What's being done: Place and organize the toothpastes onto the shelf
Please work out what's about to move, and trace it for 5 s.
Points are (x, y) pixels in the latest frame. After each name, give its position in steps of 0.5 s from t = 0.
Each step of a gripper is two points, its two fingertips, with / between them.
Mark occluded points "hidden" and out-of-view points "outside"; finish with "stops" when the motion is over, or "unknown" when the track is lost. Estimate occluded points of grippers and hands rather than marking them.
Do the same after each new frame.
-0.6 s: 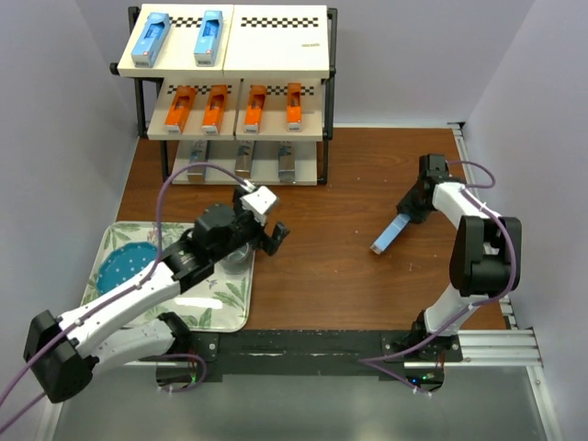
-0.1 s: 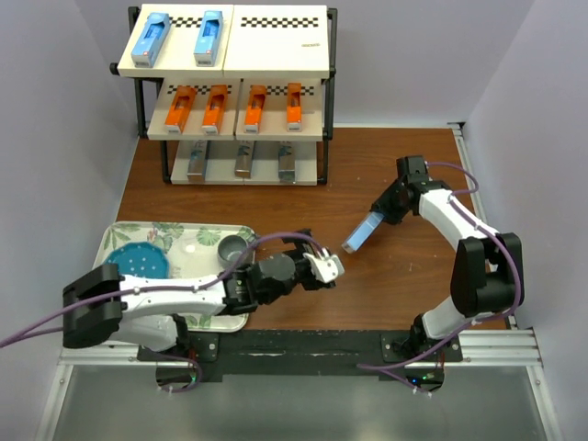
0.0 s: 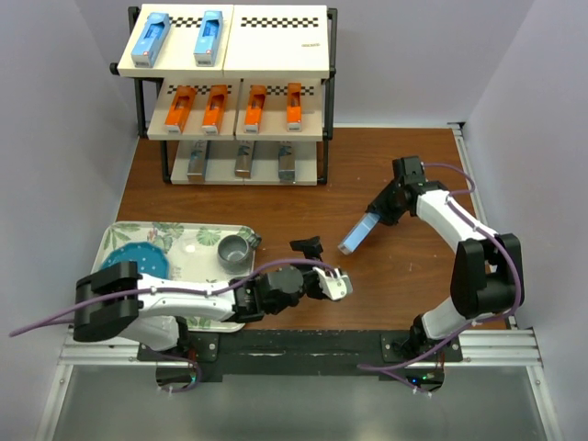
blue toothpaste box: (361, 231) (354, 232) (348, 234) (344, 235) (341, 234) (330, 228) (321, 206) (312, 165) (296, 84) (276, 32) (268, 37)
robot's left gripper: (319, 237)/(330, 268) (337, 242)/(337, 269) (345, 240)/(337, 257) (347, 239)/(339, 250) (344, 238)/(340, 245) (332, 233)/(331, 243) (315, 214)/(323, 225) (299, 173)/(312, 183) (269, 78)/(287, 85) (261, 46)/(278, 46) (257, 42)/(273, 40)
robot's right gripper: (369, 212)/(376, 218) (359, 213)/(366, 219) (355, 215)/(362, 222) (351, 215)/(358, 222) (347, 212)/(359, 224) (343, 195)/(365, 215) (361, 170)/(388, 185) (389, 173)/(419, 188) (396, 179)/(427, 193) (402, 186)/(435, 198) (402, 191)/(437, 200)

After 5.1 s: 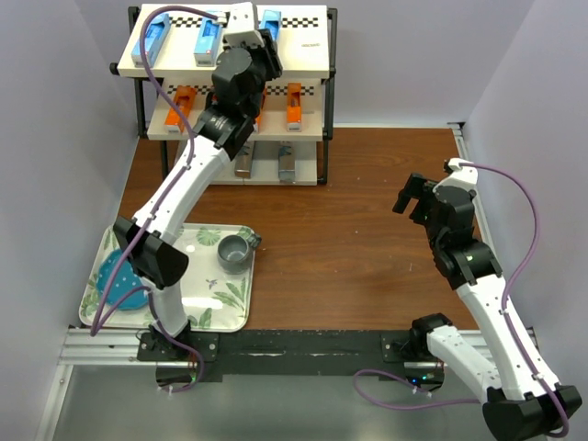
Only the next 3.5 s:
robot's left gripper: (257, 43)/(273, 42) (257, 46)/(275, 43) (251, 44)/(281, 36) (227, 39)/(267, 31) (140, 108)/(187, 108) (125, 189)/(169, 188) (92, 223)/(137, 221) (86, 227)/(133, 226)
robot's right gripper: (402, 192)/(437, 201) (403, 193)/(438, 202) (403, 193)/(438, 202) (407, 193)/(443, 203) (430, 193)/(468, 206) (441, 214)/(476, 232) (447, 228)/(482, 247) (449, 233)/(484, 253)

